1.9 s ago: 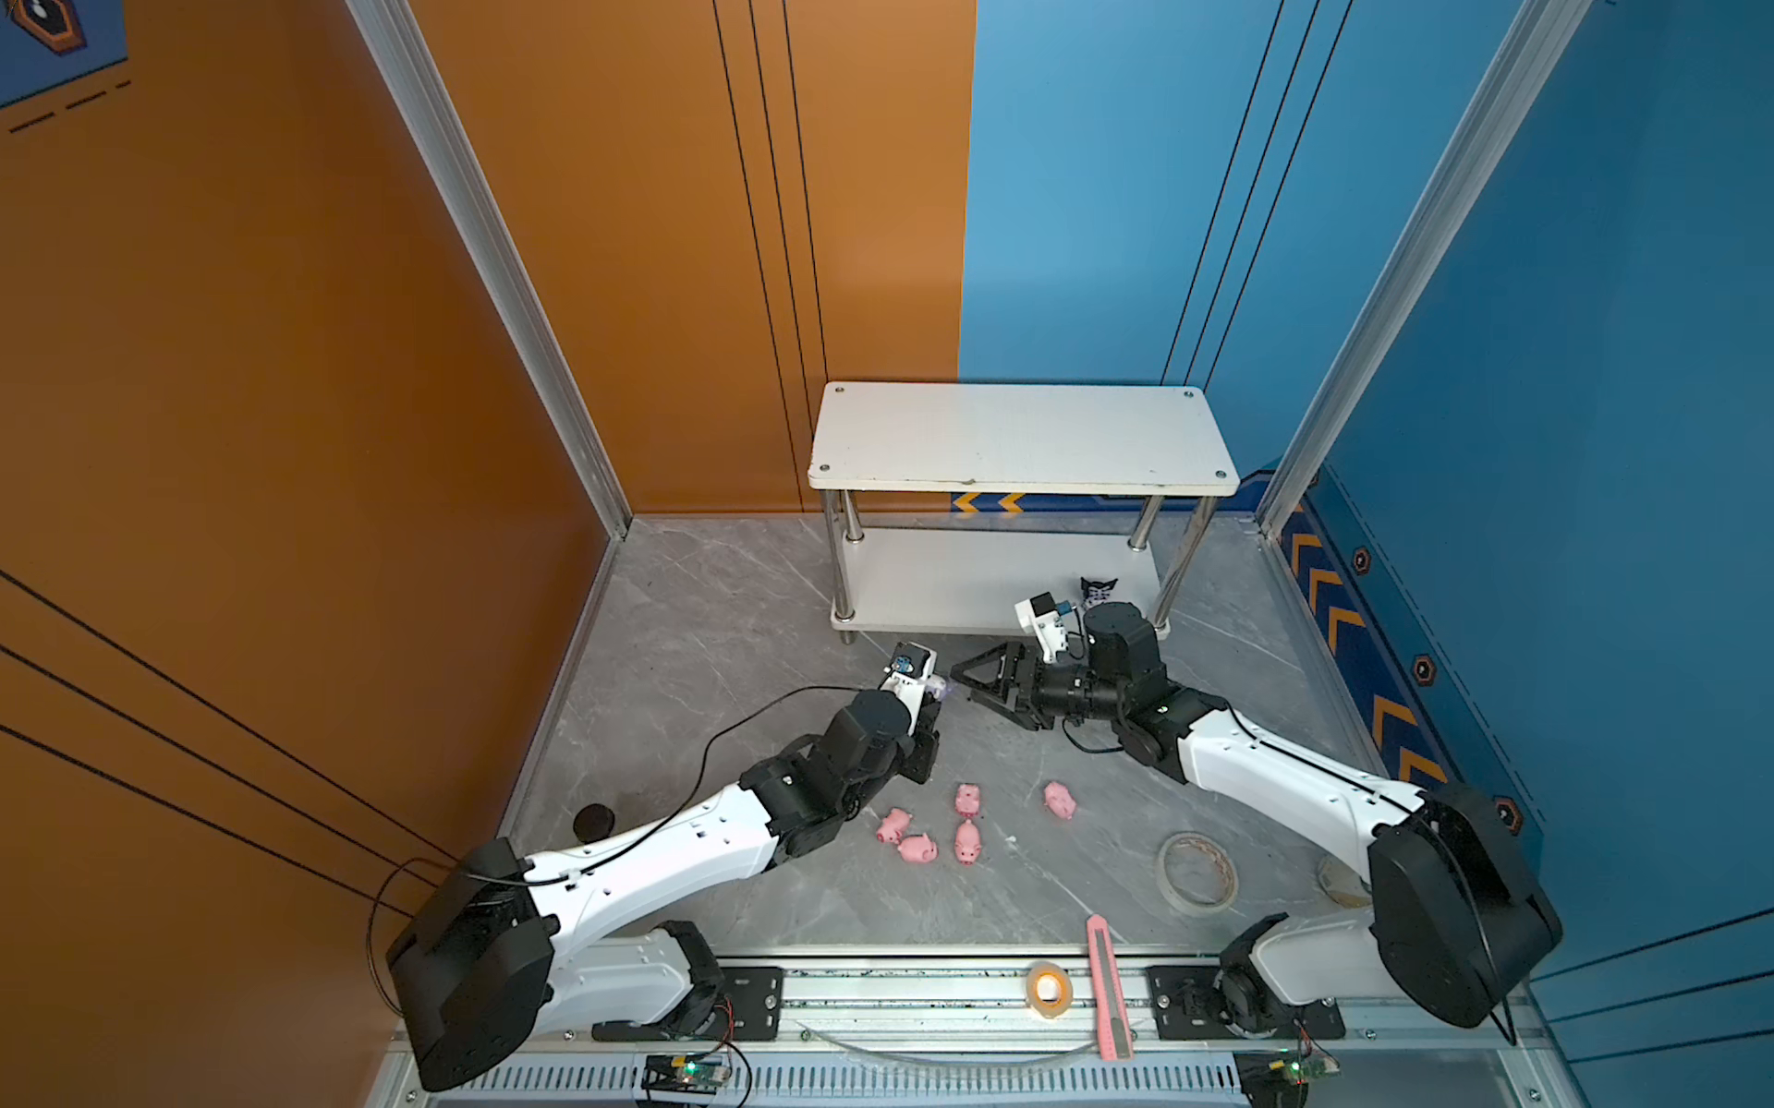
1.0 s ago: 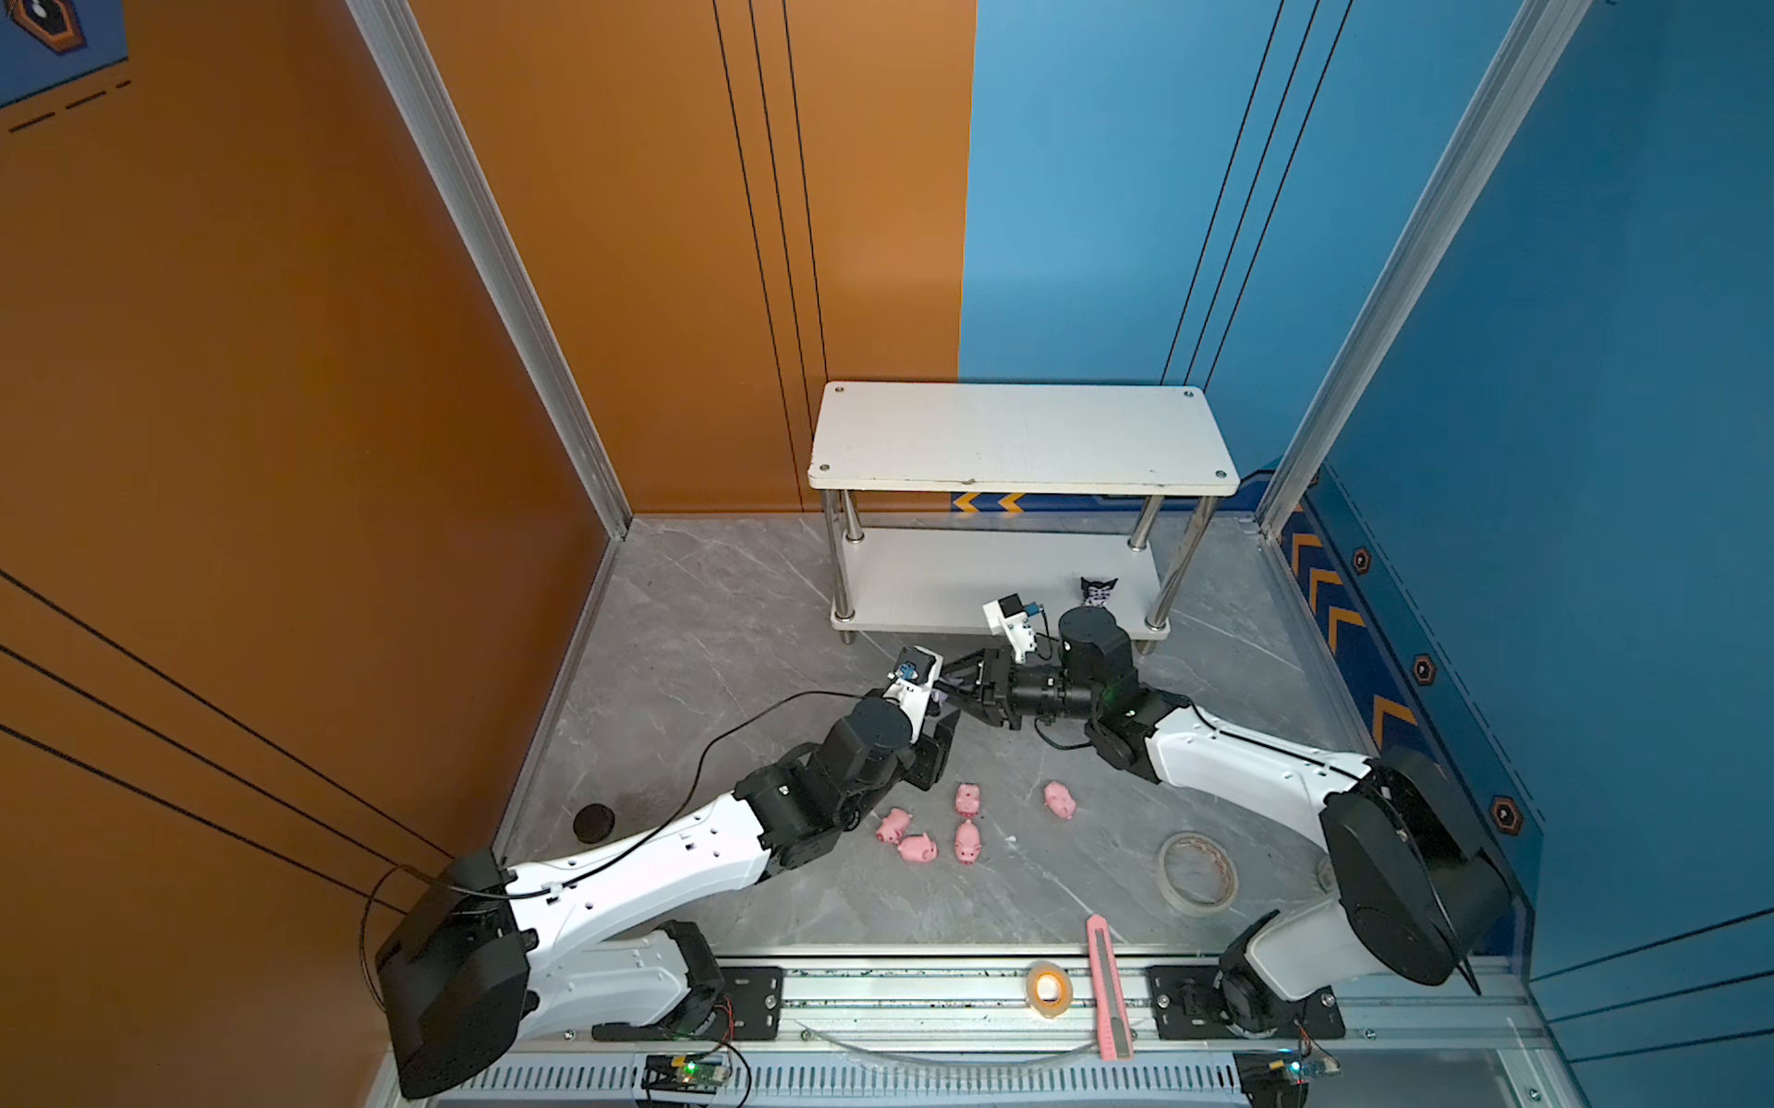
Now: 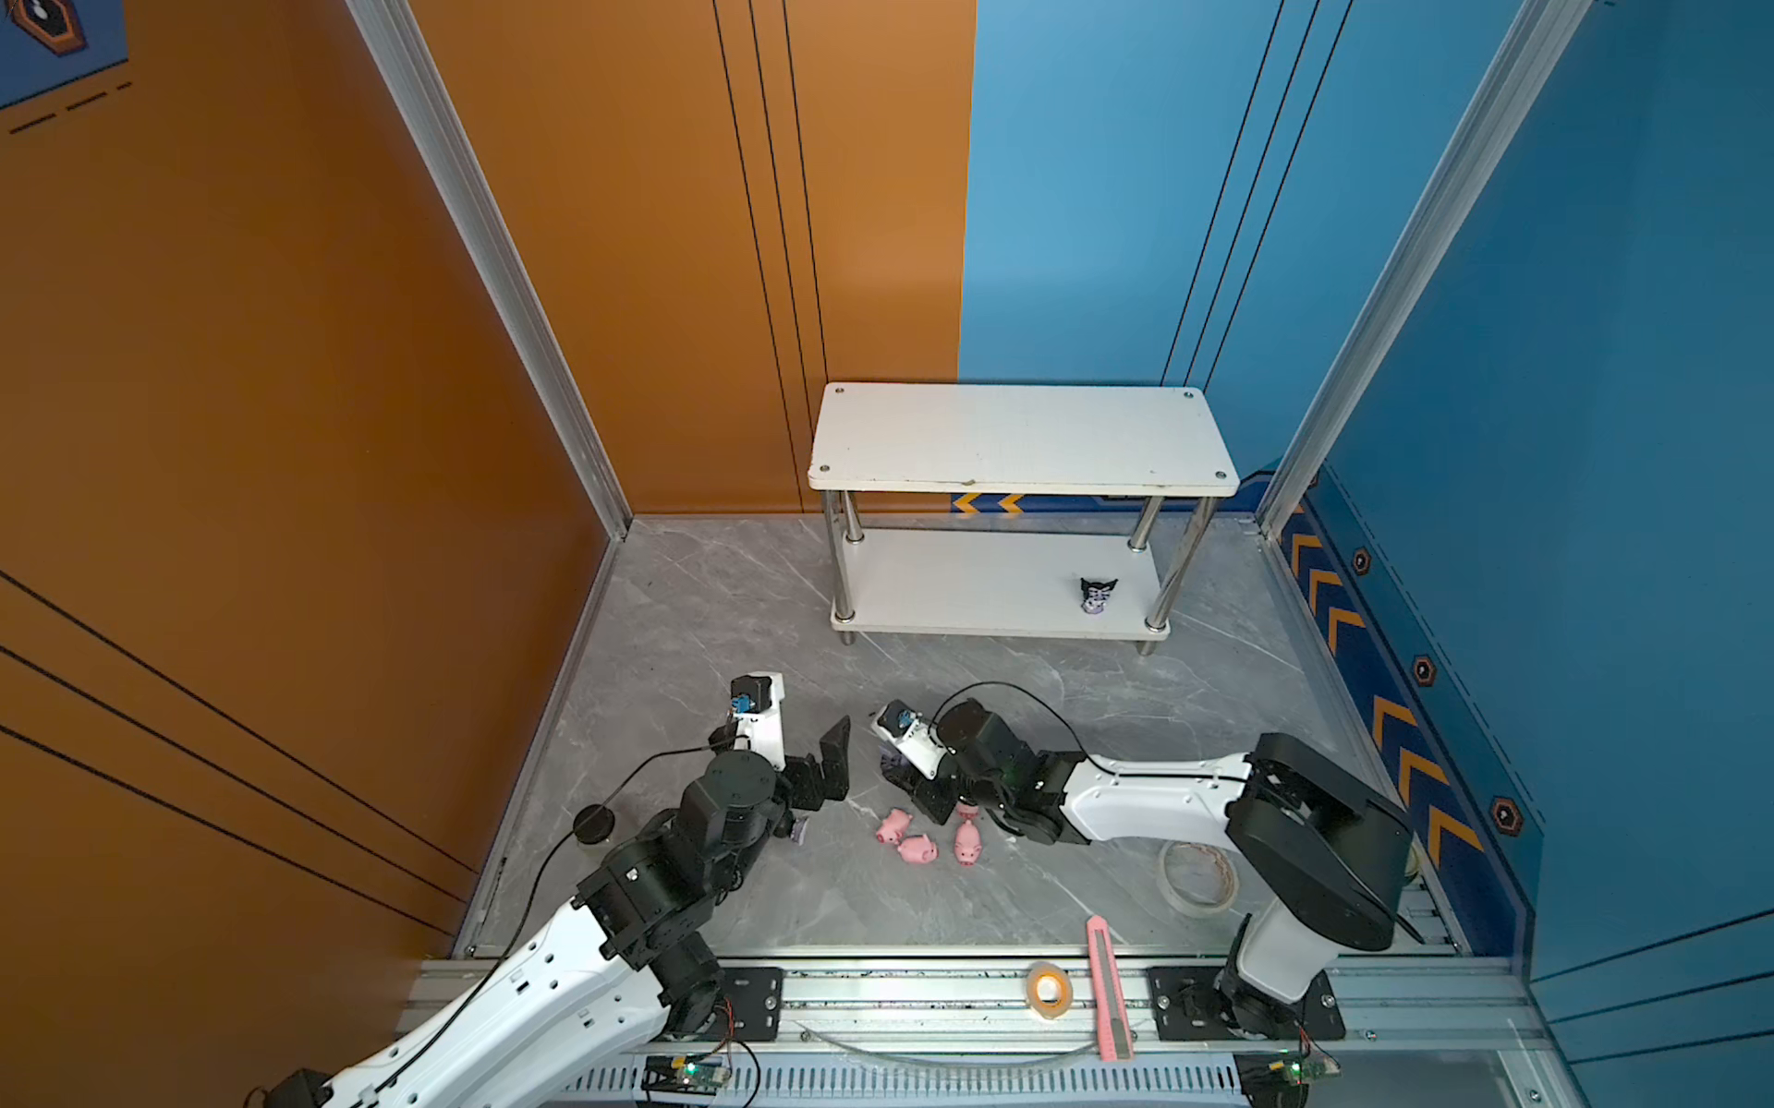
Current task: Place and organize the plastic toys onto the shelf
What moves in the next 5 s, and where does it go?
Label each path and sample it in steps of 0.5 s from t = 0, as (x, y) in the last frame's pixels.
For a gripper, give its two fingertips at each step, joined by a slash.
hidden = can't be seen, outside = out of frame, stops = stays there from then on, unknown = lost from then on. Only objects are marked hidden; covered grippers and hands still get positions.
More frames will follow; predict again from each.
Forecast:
robot's left gripper: (773, 714)/(848, 722) (790, 720)/(861, 725) (805, 721)/(874, 722) (802, 728)/(870, 727) (802, 733)/(846, 730) (805, 733)/(849, 730) (813, 750)/(875, 747) (794, 736)/(860, 730) (767, 744)/(833, 733) stops
robot's right gripper: (889, 771)/(901, 752) (869, 780)/(880, 761) (881, 782)/(899, 756) (898, 776)/(920, 749) (925, 777)/(930, 775) (914, 783)/(915, 783) (922, 749)/(923, 749) (896, 790)/(934, 753) (881, 782)/(927, 736) (890, 765)/(919, 737) (898, 760)/(919, 744)

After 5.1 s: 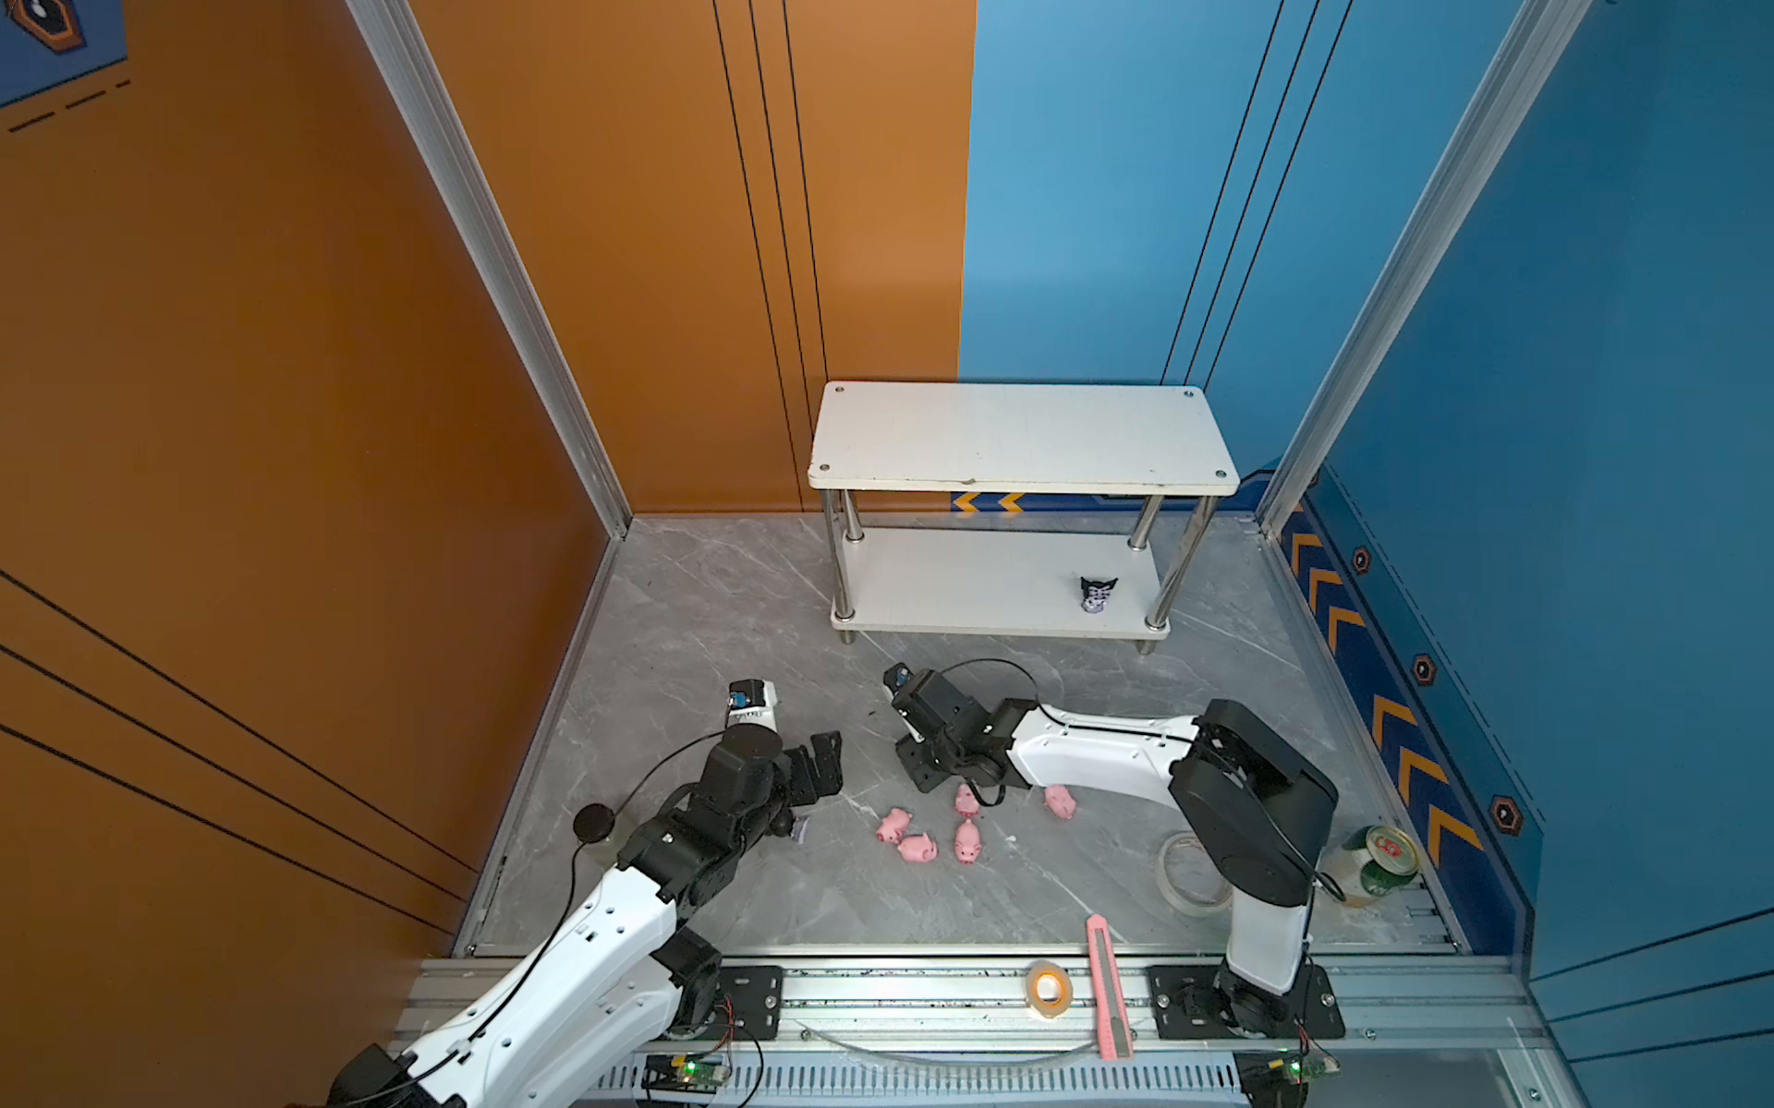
robot's right gripper: (906, 755)/(928, 739) (958, 658)/(984, 645) (1002, 621)/(1027, 612) (1002, 608)/(1027, 599) (1006, 605)/(1031, 597) (1010, 601)/(1036, 594) (1003, 606)/(1045, 595) (1005, 606)/(1040, 597) (1002, 602)/(1023, 597) (985, 606)/(1005, 597) (977, 610)/(1015, 593)

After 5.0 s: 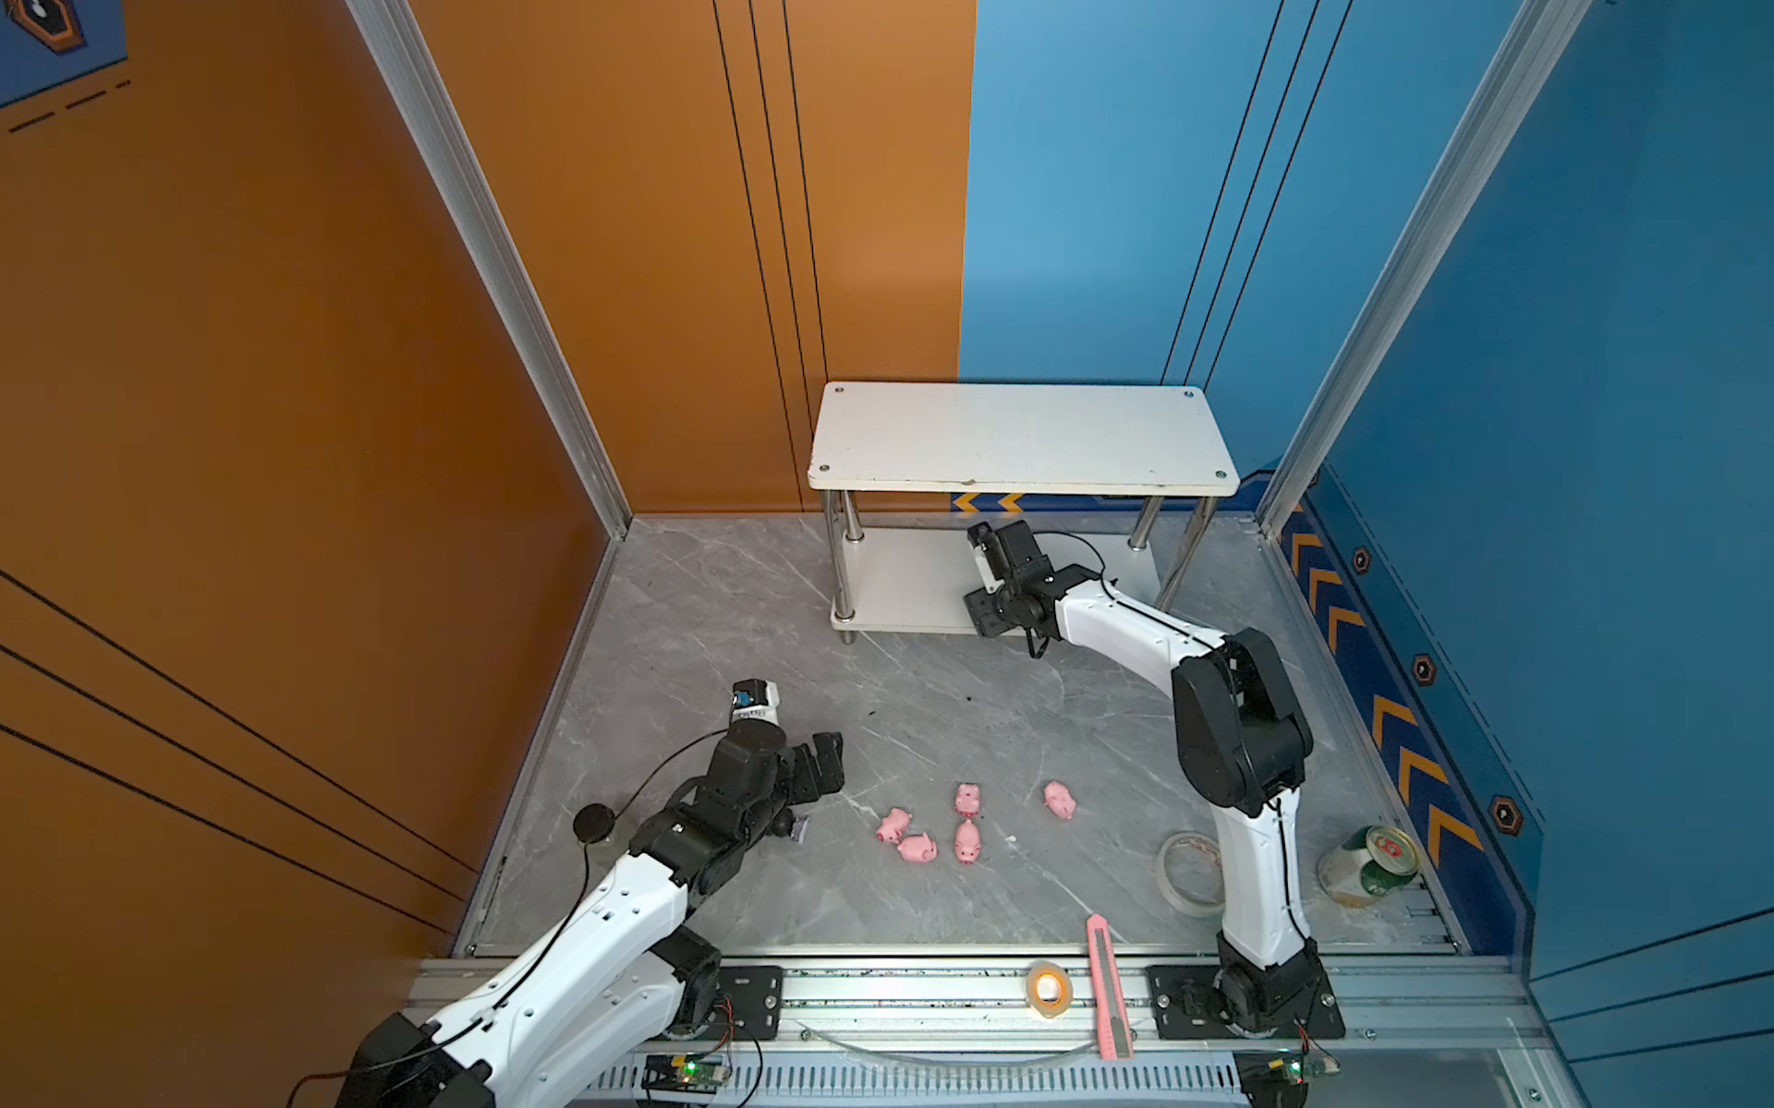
robot's left gripper: (775, 751)/(839, 739) (775, 750)/(839, 738) (768, 751)/(833, 739) (711, 779)/(762, 760) (653, 774)/(698, 744) (658, 780)/(703, 749) stops
robot's right gripper: (977, 610)/(1015, 593) (978, 610)/(1026, 589) (956, 665)/(1003, 639) (862, 797)/(866, 792) (813, 850)/(814, 848) (798, 829)/(799, 828) (829, 816)/(830, 815) (797, 824)/(797, 824) (791, 822)/(792, 821) (812, 816)/(812, 815) (848, 802)/(849, 802)

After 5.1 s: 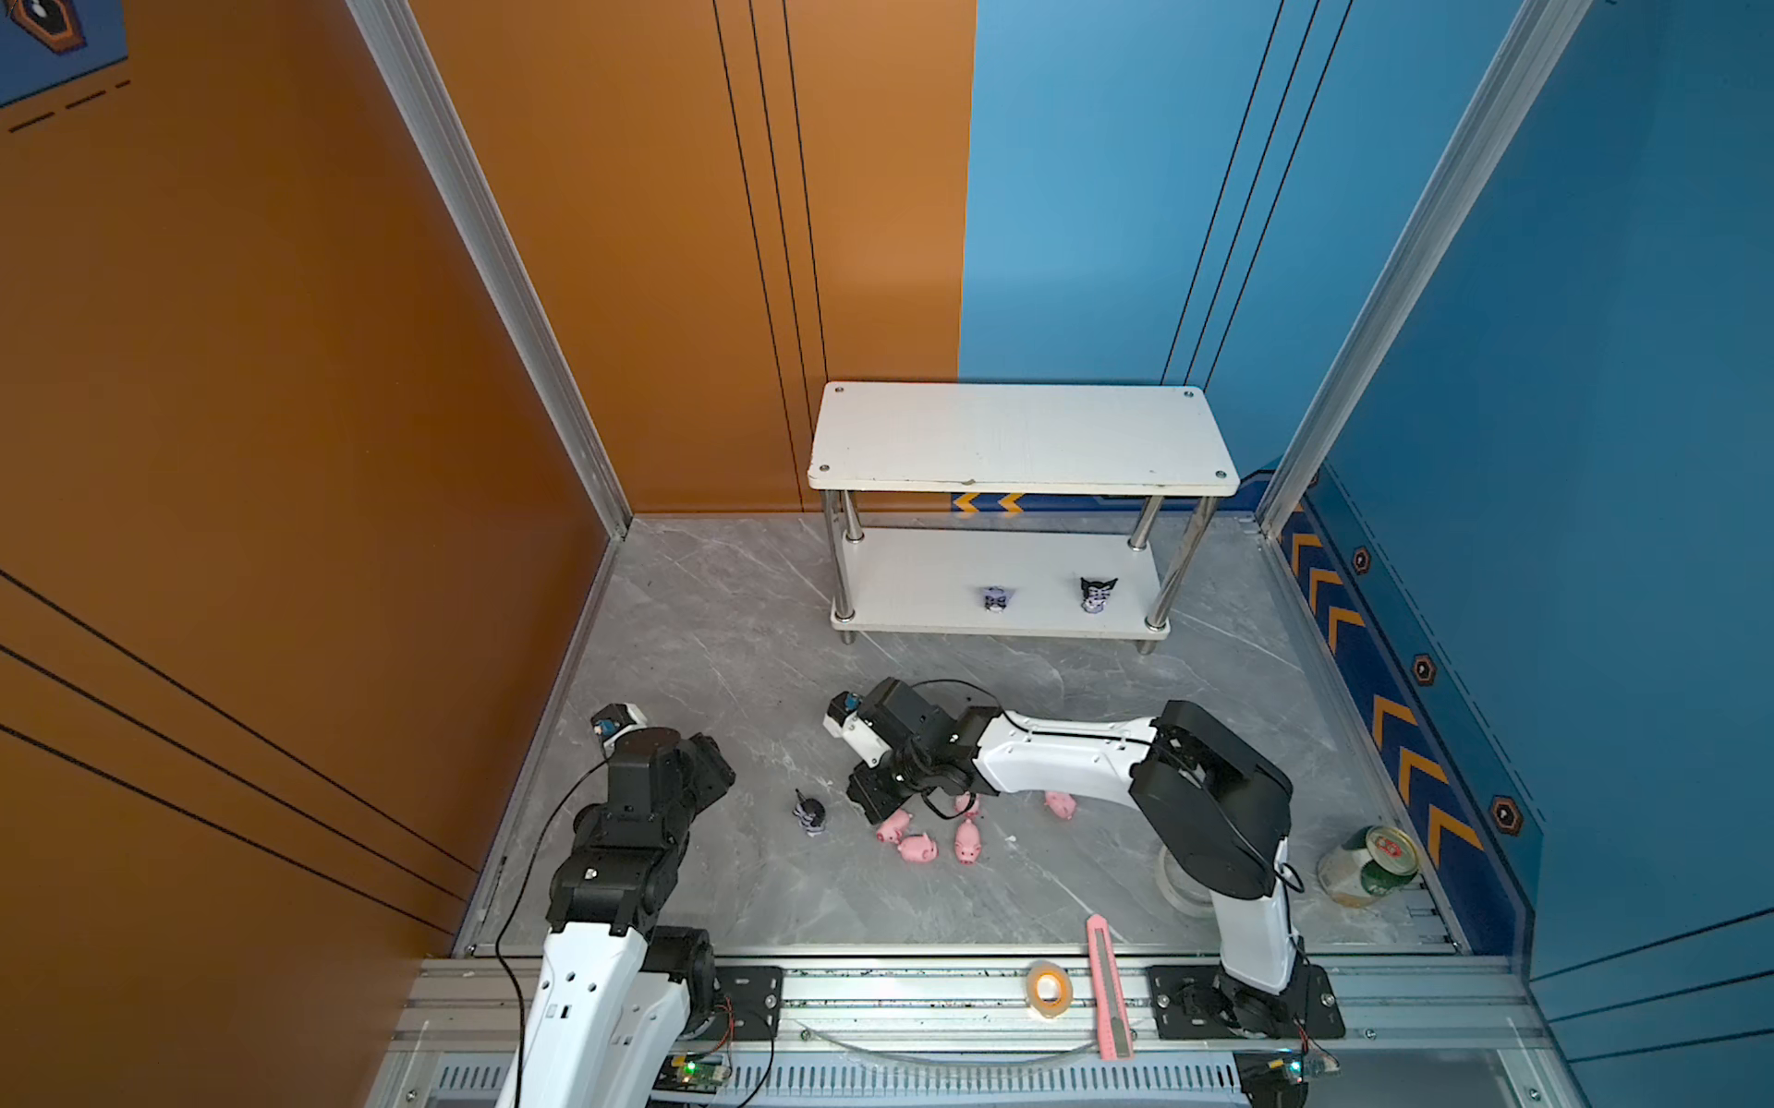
robot's left gripper: (668, 775)/(713, 744) (675, 781)/(719, 750) (683, 790)/(728, 758) (699, 789)/(749, 758) (762, 799)/(822, 794) (761, 810)/(829, 806) (803, 798)/(846, 795) (819, 781)/(851, 778) (877, 654)/(908, 648) (914, 598)/(942, 593) (912, 592)/(940, 587)
robot's right gripper: (850, 796)/(851, 796) (829, 845)/(830, 844) (828, 821)/(829, 820) (840, 797)/(841, 796) (905, 662)/(916, 658) (996, 614)/(1026, 602) (1054, 651)/(1087, 640) (1074, 659)/(1108, 650) (1079, 681)/(1113, 675) (1111, 696)/(1130, 691) (1114, 696)/(1133, 691)

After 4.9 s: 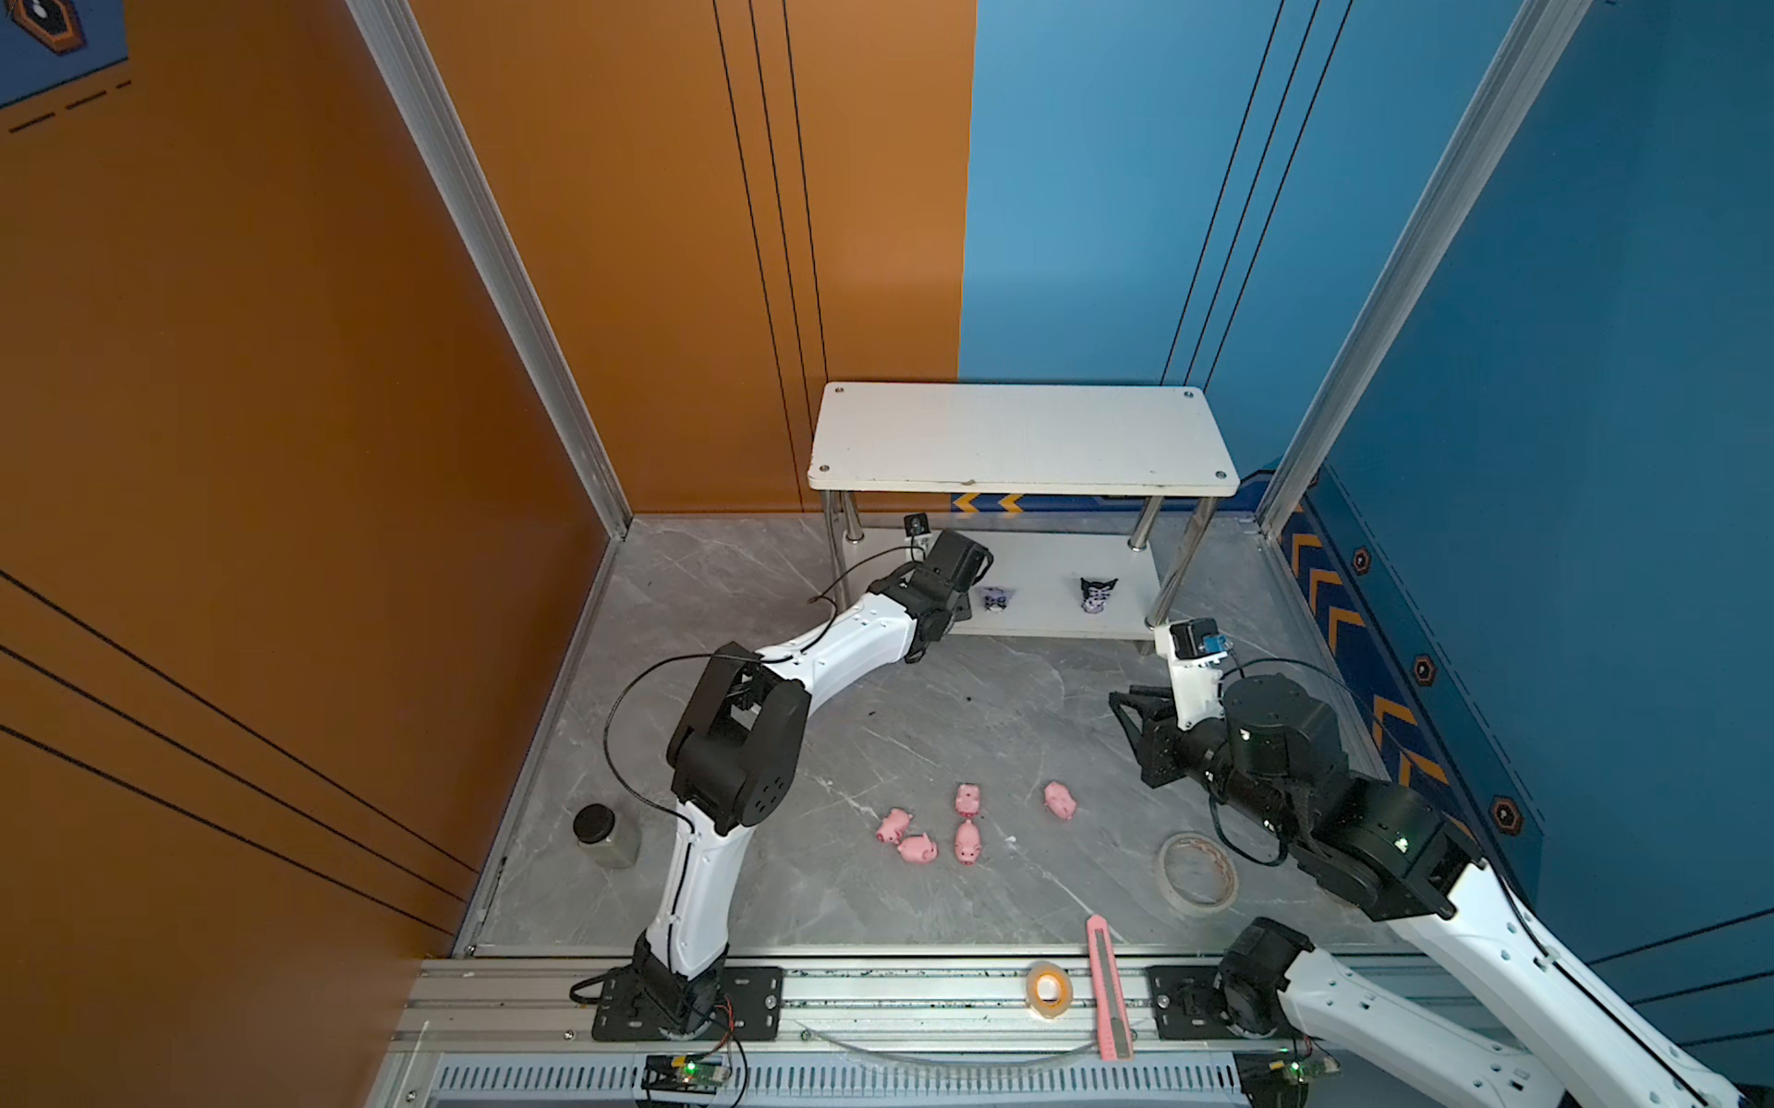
robot's left gripper: (916, 591)/(945, 586) (899, 587)/(926, 581) (894, 588)/(926, 581) (883, 599)/(930, 588) (883, 605)/(949, 595) (851, 671)/(922, 669) (847, 701)/(910, 702) (827, 725)/(890, 727) (805, 742)/(870, 740) (808, 745)/(872, 743) (831, 734)/(894, 734)
robot's right gripper: (1110, 698)/(1129, 693) (1114, 696)/(1132, 691) (1110, 696)/(1130, 691) (1111, 695)/(1130, 690) (1110, 702)/(1129, 697) (1065, 798)/(1088, 793) (1043, 841)/(1075, 832) (1068, 799)/(1070, 799) (1071, 774)/(1072, 774) (1080, 748)/(1081, 748) (1046, 810)/(1047, 809)

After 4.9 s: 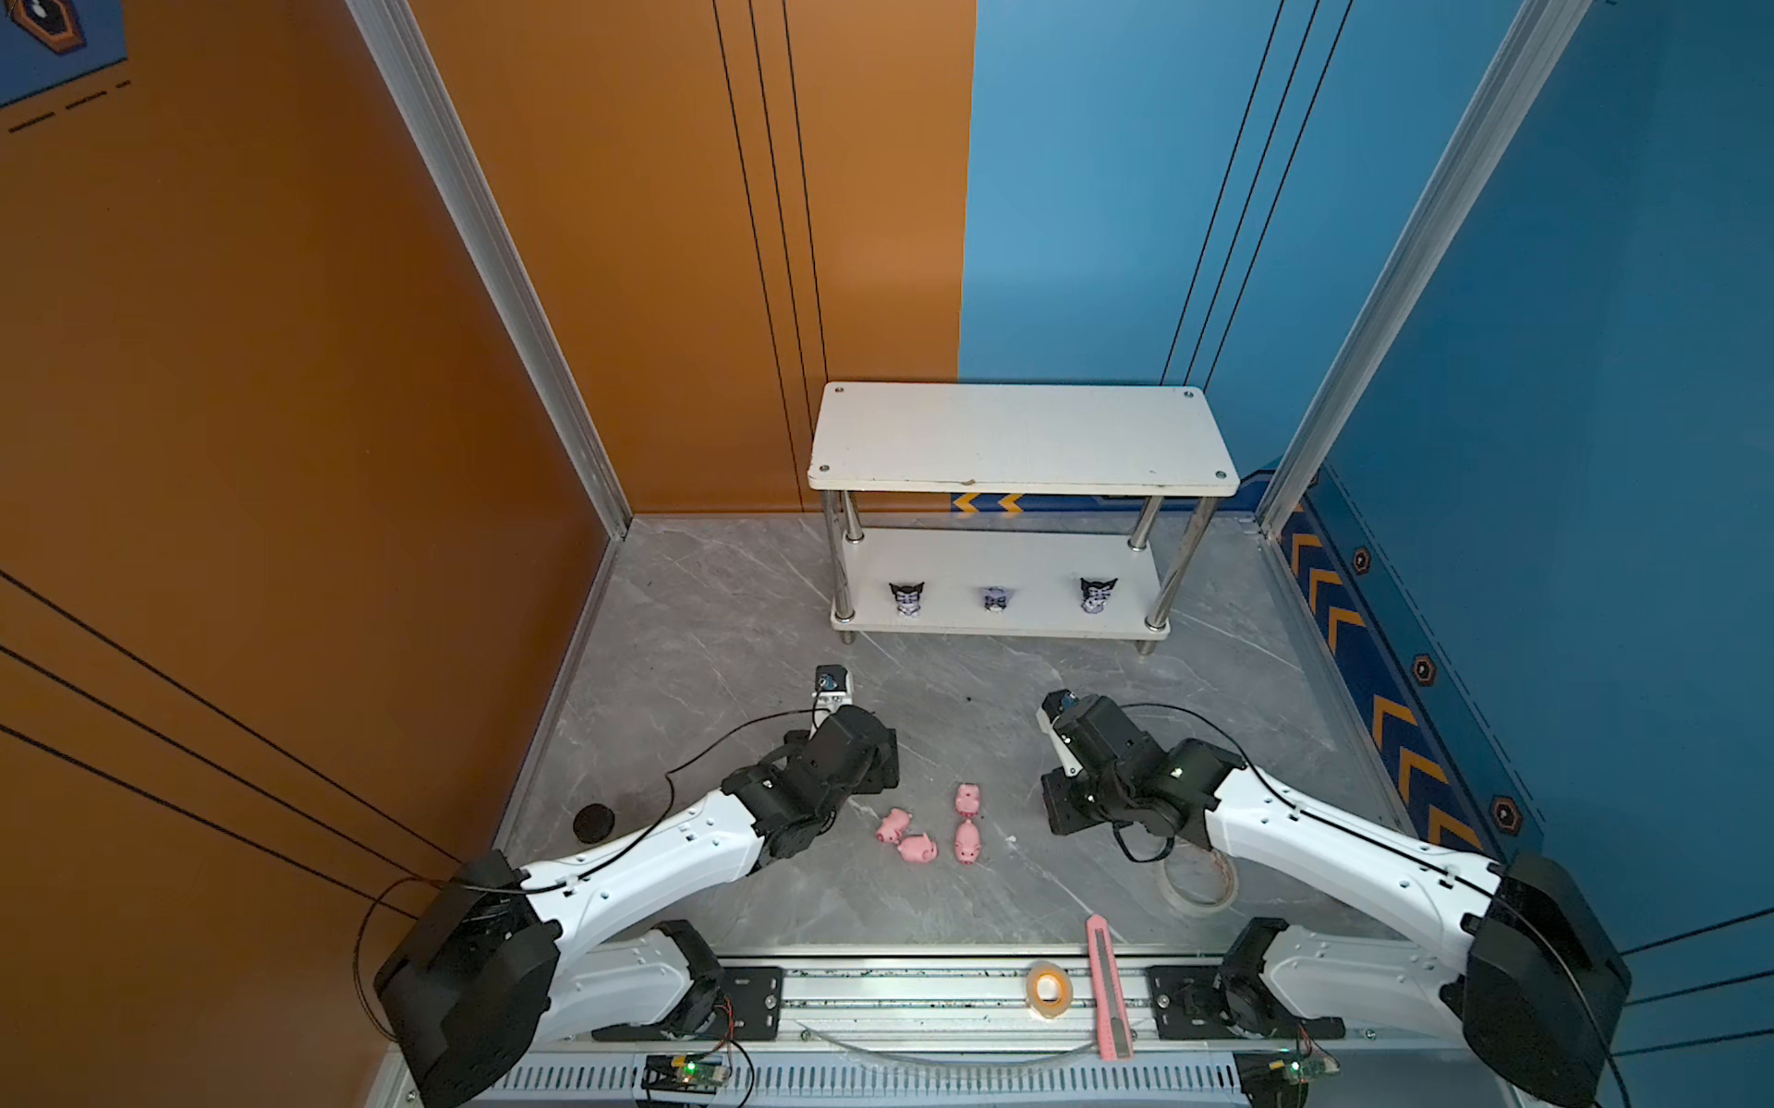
robot's left gripper: (825, 737)/(889, 736) (832, 735)/(895, 734) (832, 735)/(895, 735) (835, 734)/(898, 733) (847, 740)/(900, 740) (878, 741)/(925, 744) (885, 742)/(932, 746) (880, 741)/(928, 744) (863, 745)/(912, 747) stops
robot's right gripper: (1048, 796)/(1049, 796) (1061, 813)/(1062, 812) (1094, 758)/(1096, 758) (1062, 766)/(1065, 766) (991, 768)/(993, 767) (1029, 780)/(1066, 773) (1026, 801)/(1062, 788) (1015, 782)/(1057, 766) (1032, 785)/(1042, 781) (998, 786)/(1009, 785) (976, 798)/(1000, 799)

